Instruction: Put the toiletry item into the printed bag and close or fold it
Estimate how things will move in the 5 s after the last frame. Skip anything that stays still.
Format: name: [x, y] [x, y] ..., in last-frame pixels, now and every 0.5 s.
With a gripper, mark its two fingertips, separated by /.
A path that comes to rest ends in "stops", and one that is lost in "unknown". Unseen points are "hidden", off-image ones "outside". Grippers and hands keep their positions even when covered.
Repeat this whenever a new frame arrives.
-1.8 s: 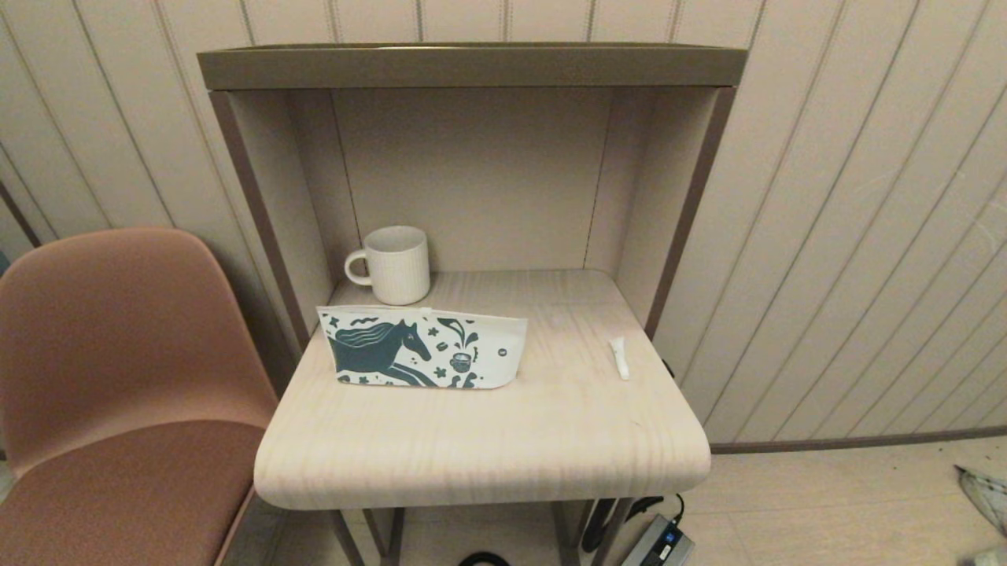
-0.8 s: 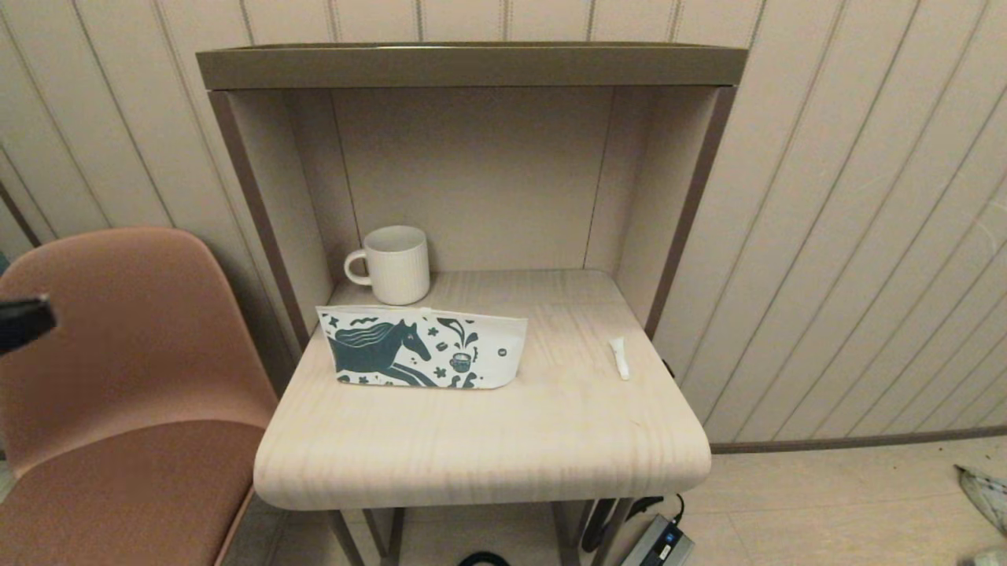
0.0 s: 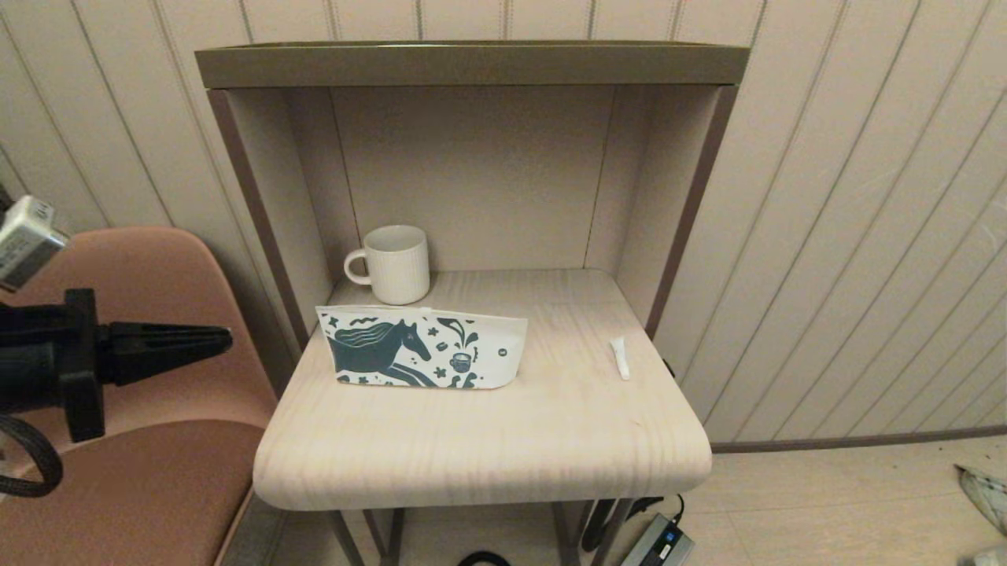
white zip bag with horse print: [422, 347] [422, 347] [422, 347] [422, 347] [422, 347] [422, 347] [422, 346] [422, 344] [423, 348] [437, 346] [484, 315]
robot's left gripper: [225, 329]/[227, 334] [238, 314]/[249, 355] [281, 305]/[290, 362] [324, 299]/[331, 361] [361, 303]/[365, 363] [374, 309]/[377, 369] [377, 319]/[378, 351] [377, 336]/[377, 338] [375, 347]/[375, 348] [369, 336]/[368, 338] [418, 298]/[418, 300]

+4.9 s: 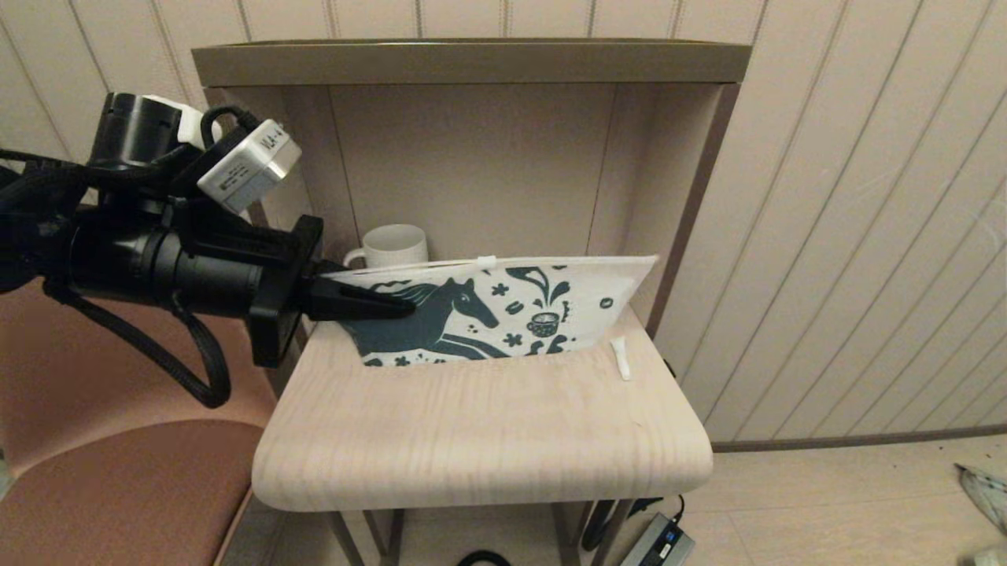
white zip bag with horse print: [480, 310] [506, 343] [503, 369] [522, 382] [541, 395] [556, 404] [564, 403] stops
robot's left gripper: [412, 299]/[412, 301] [445, 330]/[445, 333] [455, 338]/[454, 341] [474, 358]/[474, 361] [482, 365]/[482, 367] [500, 367]/[500, 369] [502, 371]/[502, 374] [501, 368]/[500, 371] [496, 366]/[496, 369] stops
robot's right gripper: outside outside outside outside outside [744, 463]/[734, 380] [579, 380]/[605, 303] [563, 386]/[591, 300] [577, 379]/[589, 326] [586, 364]/[587, 359] [609, 368]/[610, 362]

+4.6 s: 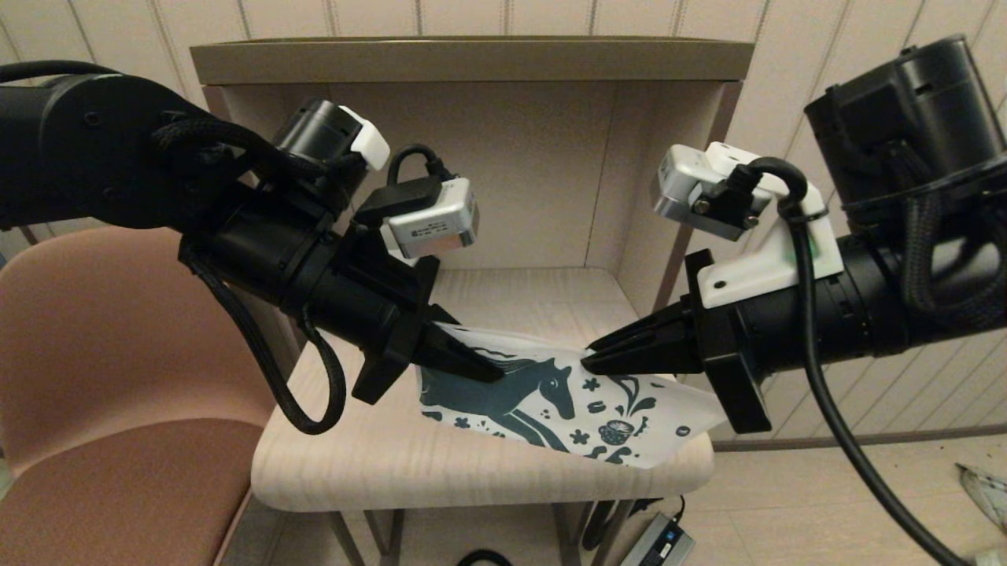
white zip bag with horse print: [560, 399] [566, 396] [566, 398] [566, 400] [563, 395] [556, 385] [549, 379] [554, 396] [545, 396] [533, 380] [542, 386]
robot's left gripper: [498, 364]/[498, 367] [493, 363]/[493, 366] [492, 364]/[492, 367] [489, 365]/[489, 368] [490, 366]/[490, 369] [502, 372]/[502, 375] [498, 365]/[497, 368] [482, 366]/[481, 369] [479, 373]/[478, 375] stops
robot's right gripper: [585, 363]/[586, 358] [620, 374]/[621, 368] [667, 391]/[668, 385] [703, 399]/[703, 393] [704, 398]/[704, 392] [668, 381]/[668, 376] [673, 395]/[673, 390] [703, 420]/[703, 413] [673, 403]/[673, 396] [636, 392]/[636, 386] [652, 393]/[652, 387]

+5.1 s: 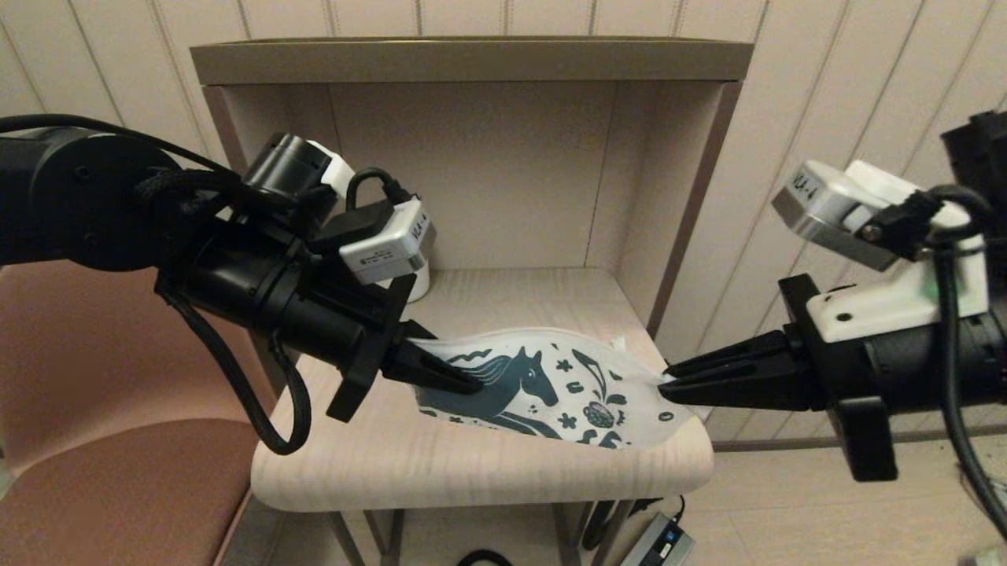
white zip bag with horse print: [546, 388] [559, 400] [551, 405] [542, 386] [529, 313] [536, 318] [538, 321] [506, 319] [463, 320] stops
robot's left gripper: [479, 377]/[478, 379] [478, 377]/[478, 380] [479, 373]/[479, 376] [477, 383]/[476, 386] [463, 272]/[463, 274] [478, 291]/[479, 294] [488, 326]/[488, 328] [471, 329]/[472, 331] [420, 323]/[421, 325] stops
robot's right gripper: [661, 387]/[661, 381] [694, 371]/[694, 365] [682, 396]/[681, 368] [673, 356]/[678, 295] [630, 230]/[659, 235] [581, 257]/[629, 267] [592, 317]/[638, 306] [623, 320]/[625, 320] [638, 352]/[664, 343] [605, 370]/[657, 352] [599, 377]/[662, 356]

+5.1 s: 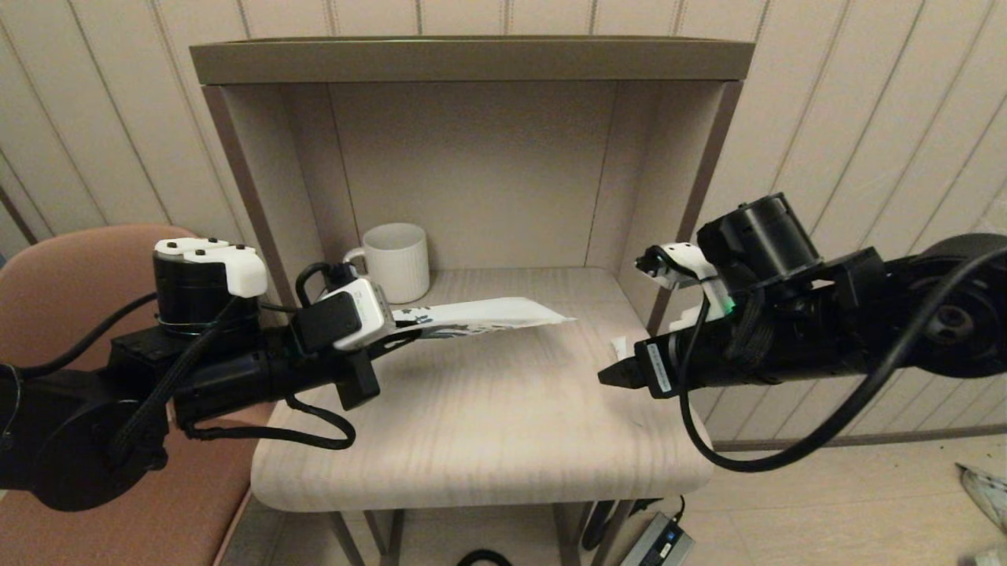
white zip bag with horse print: [467, 319] [467, 320] [467, 320] [467, 321] [469, 324] [478, 336] [499, 350] [507, 352] stops
small white tube: [620, 358] hidden hidden hidden [612, 358] [600, 333] [576, 359] [575, 381] [575, 387] [568, 384] [556, 375]
robot's left gripper: [418, 323]/[419, 325] [417, 324]/[418, 326] [420, 326]/[420, 329] [420, 326]/[421, 328] [423, 328]/[424, 330] [429, 339]/[430, 341] [457, 354]/[457, 357] stops
robot's right gripper: [601, 379]/[666, 358] [590, 372]/[658, 352] [583, 378]/[651, 359] [596, 375]/[632, 366] [618, 373]/[621, 373] [605, 343]/[607, 342] [574, 355]/[577, 355] [575, 392]/[578, 392] [580, 397]/[582, 397] [575, 389]/[578, 389] [556, 372]/[558, 373]

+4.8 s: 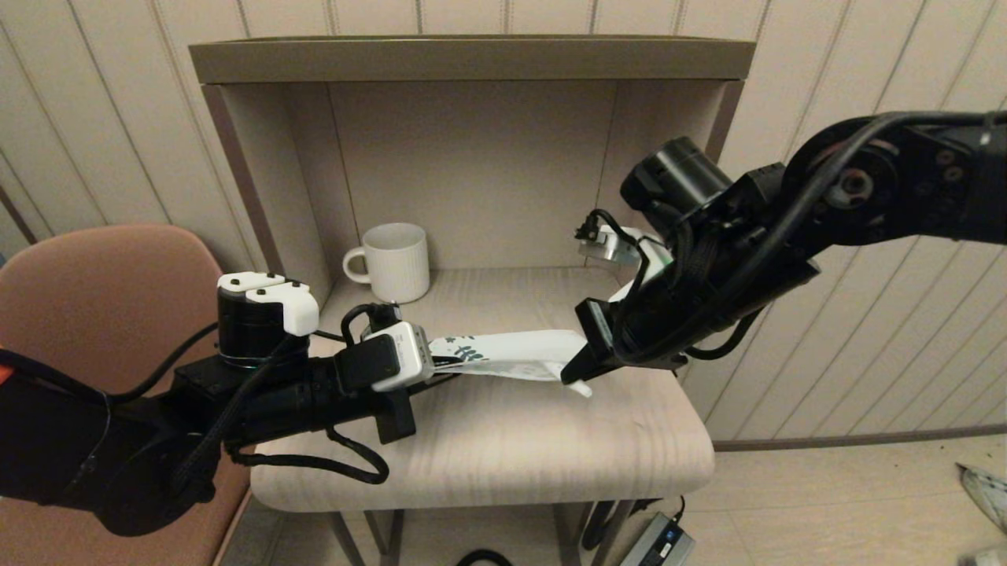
white zip bag with horse print: [510, 357] [514, 359] [517, 353] [513, 343] [513, 347] [515, 358] [514, 363] [510, 349] [517, 332] [520, 319] [514, 315]
small white tube: [565, 376] [544, 373] [527, 364] [523, 351] [528, 346] hidden hidden hidden hidden hidden hidden
robot's left gripper: [461, 359]/[461, 362] [470, 359]/[471, 362] [482, 362]/[482, 364] [482, 358]/[483, 360] [484, 356]/[485, 358] [485, 360]/[486, 362] [488, 363]/[489, 366] [482, 344]/[483, 346] [483, 308]/[484, 309] [475, 316]/[476, 318] [448, 311]/[448, 312]
robot's right gripper: [566, 382]/[568, 382] [538, 371]/[540, 371] [526, 368]/[529, 368] [521, 351]/[524, 352] [524, 346]/[534, 351] [502, 332]/[551, 354] [489, 308]/[562, 340] [539, 289]/[582, 305] [619, 276]/[621, 276] [659, 268]/[661, 268] [724, 243]/[724, 247]

